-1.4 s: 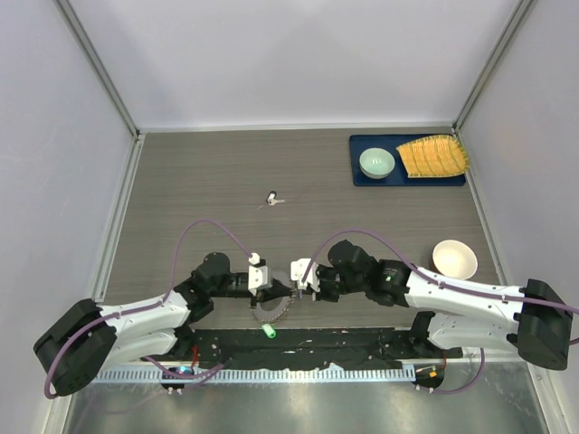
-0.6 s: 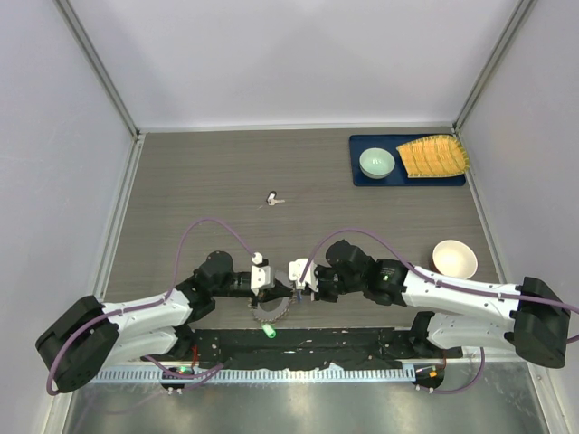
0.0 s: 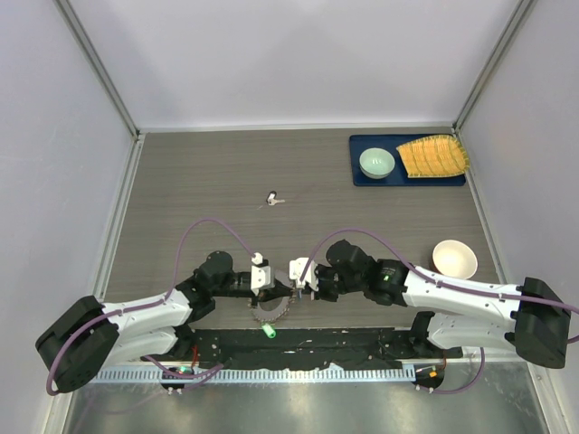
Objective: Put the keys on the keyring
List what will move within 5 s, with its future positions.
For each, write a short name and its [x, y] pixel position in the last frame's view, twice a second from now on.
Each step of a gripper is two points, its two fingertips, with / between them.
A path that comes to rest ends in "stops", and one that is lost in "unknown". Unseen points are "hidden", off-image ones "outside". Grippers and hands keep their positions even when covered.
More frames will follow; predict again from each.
robot's right gripper: [303, 291]/[303, 291] [303, 291]/[303, 291] [303, 292]/[303, 292] [302, 293]/[302, 293] [299, 295]/[299, 295] [301, 295]/[301, 295] [302, 294]/[302, 294] [297, 290]/[298, 284] [307, 284]/[308, 277] [303, 290]/[303, 284] [302, 291]/[302, 288]

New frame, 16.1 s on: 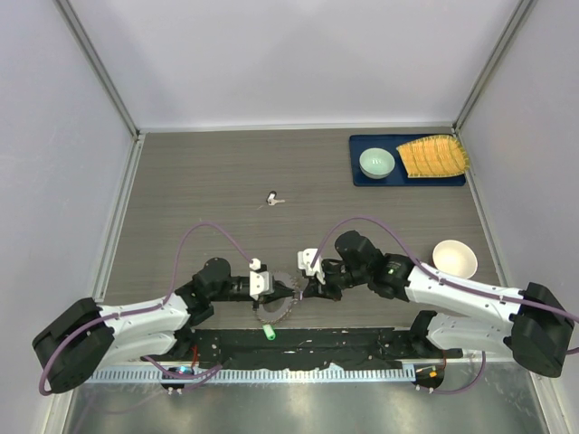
green key tag: [269, 332] [270, 332] [271, 332] [272, 332] [274, 331] [276, 331] [275, 331] [275, 331] [275, 331] [276, 329] [279, 322]
small blue-headed key: [300, 296] [302, 291] [303, 287] [304, 283] [305, 285] [307, 287] [309, 288] [309, 288] [310, 289] [311, 289] hidden
robot's left gripper: [294, 293]/[294, 293] [296, 294]/[296, 295] [295, 294]/[295, 294] [298, 284]/[298, 285] [297, 279]/[297, 279] [299, 283]/[299, 283] [300, 284]/[300, 284] stops
robot's right gripper: [304, 294]/[304, 294] [303, 295]/[303, 295] [304, 292]/[304, 292] [308, 278]/[308, 278] [316, 284]/[316, 284] [311, 286]/[311, 286] [312, 285]/[312, 285] [310, 285]/[310, 285] [310, 286]/[310, 286] [308, 290]/[308, 290] [308, 292]/[308, 292]

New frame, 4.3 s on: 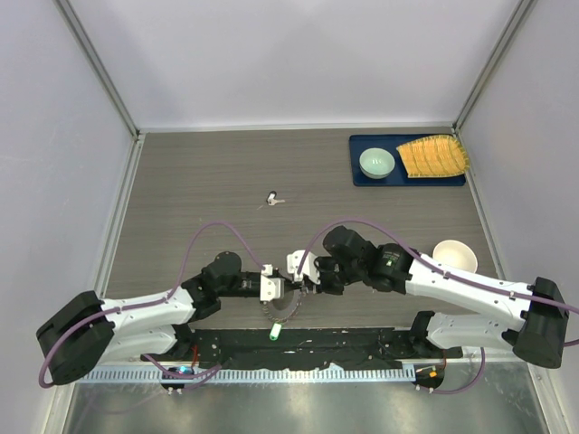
large metal keyring disc with small rings: [282, 297] [279, 291] [275, 286] [271, 281] [269, 278] [268, 278] [266, 274] [264, 271] [264, 269] [265, 270] [273, 271]
green key tag: [275, 332] [278, 324] [281, 317] [283, 308] [284, 303] [284, 302] [285, 298] [286, 294] [287, 293] [288, 295] [288, 304]
small blue-headed key: [311, 289] hidden hidden hidden hidden hidden hidden hidden hidden hidden [318, 247]
robot's left gripper: [301, 286]/[301, 286] [303, 287]/[303, 287] [293, 274]/[293, 274] [273, 252]/[273, 253] [271, 251]/[271, 251] [270, 250]/[270, 250] [268, 248]/[268, 248] [259, 243]/[259, 243] [259, 243]/[259, 243] [264, 246]/[264, 246] [276, 253]/[276, 253]
robot's right gripper: [309, 287]/[309, 287] [308, 293]/[308, 293] [311, 291]/[311, 291] [316, 275]/[316, 275] [311, 263]/[311, 263] [310, 256]/[311, 255] [305, 253]/[319, 242] [303, 260]/[313, 252] [306, 255]/[311, 251] [310, 247]/[310, 247] [322, 239]/[322, 239]

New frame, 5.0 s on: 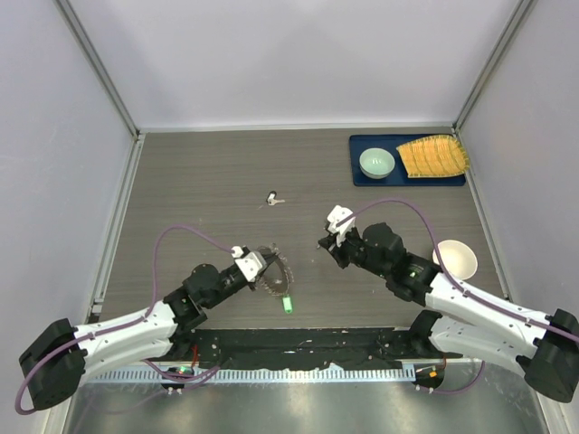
large metal keyring disc with small rings: [274, 271] [291, 276] [296, 288] [299, 293] stops
green key tag: [288, 305] [295, 309] [297, 319] [297, 323] [295, 323] stops
small blue-headed key: [318, 247] [309, 273] [308, 281] [306, 285] stops
robot's left gripper: [277, 254]/[277, 255] [288, 266]/[288, 266] [295, 280]/[295, 280] [297, 282]/[297, 283] stops
robot's right gripper: [321, 241]/[321, 241] [312, 264]/[312, 264] [305, 275]/[305, 275] [304, 282]/[304, 282] stops

